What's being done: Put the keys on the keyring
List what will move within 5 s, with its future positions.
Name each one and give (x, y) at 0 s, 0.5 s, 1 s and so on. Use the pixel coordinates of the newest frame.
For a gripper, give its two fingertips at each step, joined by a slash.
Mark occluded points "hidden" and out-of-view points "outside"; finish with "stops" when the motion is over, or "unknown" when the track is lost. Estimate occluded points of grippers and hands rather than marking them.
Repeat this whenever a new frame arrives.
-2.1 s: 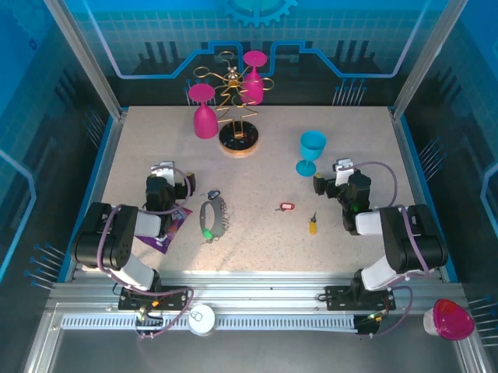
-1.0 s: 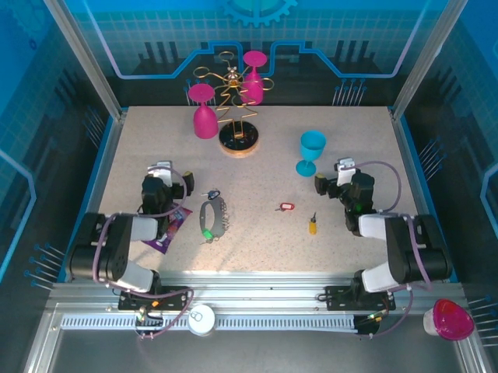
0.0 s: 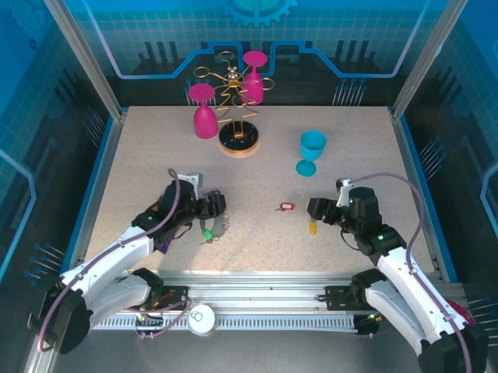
robot's left gripper: (200, 200)/(222, 199) (206, 214)/(223, 211) (220, 210)/(231, 208) (221, 218)/(228, 218) (225, 222)/(228, 222) (231, 232)/(238, 233) (226, 238)/(235, 239) (229, 235)/(236, 234) stops
robot's right gripper: (310, 201)/(326, 204) (296, 218)/(312, 218) (302, 216)/(318, 216) stops

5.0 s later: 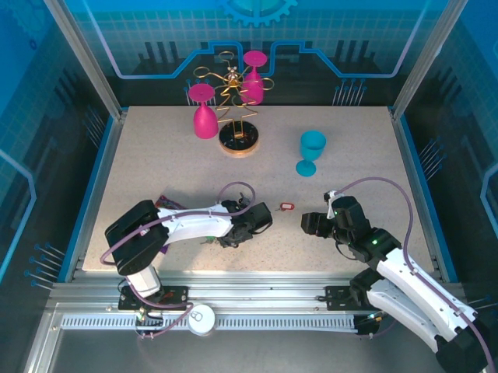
large grey metal keyring with tagged keys: (214, 217) (217, 219) (221, 221) (234, 224) (246, 227) (254, 229) (254, 229) (254, 230) (254, 231) stops
robot's left gripper: (228, 236)/(233, 235) (229, 237)/(232, 236) (232, 231)/(232, 231) (245, 211)/(245, 211) (245, 233)/(245, 232) (254, 237)/(254, 237) (253, 238)/(253, 238) (249, 241)/(255, 232) (221, 207)/(238, 210) (239, 227)/(243, 239) (251, 238)/(252, 246)
robot's right gripper: (304, 218)/(321, 218) (304, 218)/(321, 218) (305, 219)/(322, 219) (284, 218)/(295, 210) (263, 235)/(268, 224) (257, 244)/(261, 234) (256, 241)/(258, 236) (258, 239)/(258, 239) (263, 237)/(263, 236) (266, 241)/(266, 240) (263, 241)/(263, 241)

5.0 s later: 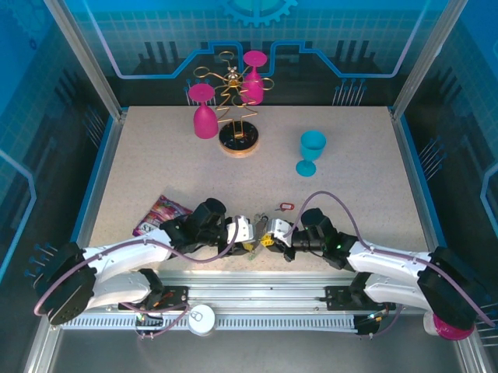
large grey metal keyring with tagged keys: (257, 234) (256, 234) (256, 235) (257, 236) (258, 238) (259, 239) (257, 241) (256, 243) (253, 249) (257, 248) (259, 248)
robot's left gripper: (251, 238)/(252, 246) (254, 239)/(254, 244) (255, 240)/(256, 240) (258, 237)/(258, 237) (258, 238)/(258, 238) (254, 233)/(255, 239) (250, 233)/(252, 240) (246, 235)/(248, 242) (233, 226)/(238, 233) (238, 238)/(241, 246) (242, 241)/(245, 248)
robot's right gripper: (263, 241)/(263, 241) (259, 241)/(259, 240) (266, 241)/(267, 234) (264, 242)/(265, 236) (261, 239)/(263, 234) (260, 233)/(260, 233) (260, 236)/(260, 235) (258, 238)/(258, 238) (250, 244)/(250, 243) (253, 246)/(253, 245) (257, 247)/(257, 247)

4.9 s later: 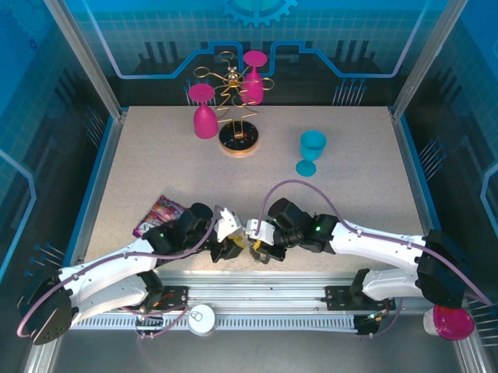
robot's left gripper: (242, 240)/(245, 248) (244, 239)/(247, 247) (245, 240)/(247, 247) (247, 244)/(248, 247) (250, 245)/(250, 245) (251, 244)/(251, 245) (252, 242)/(252, 243) (250, 237)/(251, 242) (247, 237)/(249, 243) (243, 233)/(246, 243) (246, 232)/(249, 241)
robot's right gripper: (256, 247)/(256, 246) (255, 245)/(255, 244) (256, 246)/(256, 246) (255, 245)/(255, 245) (255, 246)/(256, 242) (262, 245)/(263, 237) (256, 244)/(257, 239) (255, 239)/(255, 239) (256, 237)/(256, 237) (257, 236)/(257, 236) (259, 235)/(259, 234)

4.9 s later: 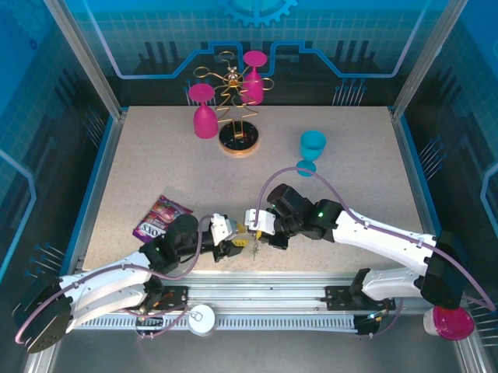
large grey metal keyring with tagged keys: (256, 241) (254, 242) (254, 242) (256, 241) (261, 239) (261, 238) (258, 230) (262, 235) (261, 237) (269, 237) (267, 233)
robot's left gripper: (245, 231)/(248, 241) (249, 233)/(251, 241) (251, 236)/(252, 238) (254, 232)/(254, 232) (258, 230)/(258, 230) (258, 229)/(258, 229) (251, 216)/(255, 228) (251, 215)/(254, 226) (257, 221)/(259, 230) (261, 226)/(261, 229) (261, 226)/(261, 226)
robot's right gripper: (259, 235)/(259, 235) (259, 237)/(259, 237) (257, 236)/(257, 236) (264, 233)/(265, 224) (262, 230)/(263, 222) (259, 227)/(259, 225) (263, 218)/(263, 217) (266, 225)/(266, 225) (265, 228)/(265, 227) (260, 228)/(260, 227) (266, 223)/(267, 215)

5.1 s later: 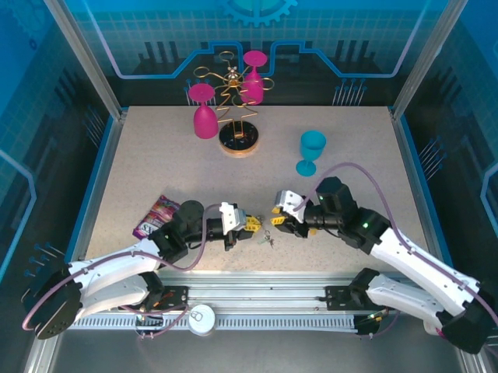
robot's left gripper: (261, 226)/(261, 226) (261, 225)/(261, 225) (262, 227)/(262, 227) (262, 227)/(262, 230) (243, 205)/(252, 223) (250, 205)/(256, 219) (259, 207)/(263, 217) (267, 214)/(268, 220) (263, 211)/(265, 217) (264, 219)/(265, 225) (267, 222)/(267, 228)
robot's right gripper: (271, 220)/(273, 213) (264, 226)/(265, 220) (262, 226)/(262, 222) (261, 225)/(261, 224) (268, 212)/(268, 212) (275, 218)/(275, 218) (276, 221)/(276, 221) (276, 222)/(276, 221) (275, 224)/(275, 223) stops

